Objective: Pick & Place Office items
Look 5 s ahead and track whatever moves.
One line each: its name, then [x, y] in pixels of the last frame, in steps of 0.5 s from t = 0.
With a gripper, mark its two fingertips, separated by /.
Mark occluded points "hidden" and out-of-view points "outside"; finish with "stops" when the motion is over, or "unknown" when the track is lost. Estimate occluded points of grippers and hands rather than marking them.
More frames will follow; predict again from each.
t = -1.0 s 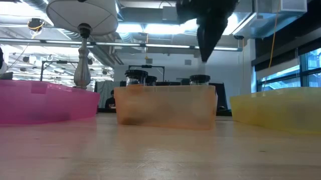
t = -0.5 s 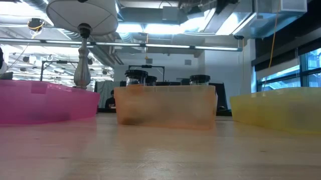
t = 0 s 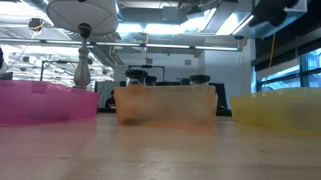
robot's left gripper: outside outside outside outside outside outside outside outside [110, 18]/outside [98, 35]/[93, 16] [92, 43]/[89, 27]
robot's right gripper: [252, 14]/[249, 25] [257, 20]/[256, 32] [253, 26]/[251, 41] [249, 37]/[248, 52] [249, 48]/[247, 63] [246, 53]/[248, 69] stops

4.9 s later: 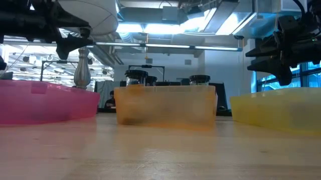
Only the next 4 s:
robot's left gripper: [93, 42]/[89, 26] [93, 43]/[90, 28] [94, 49]/[92, 37] [84, 65]/[91, 59] stops

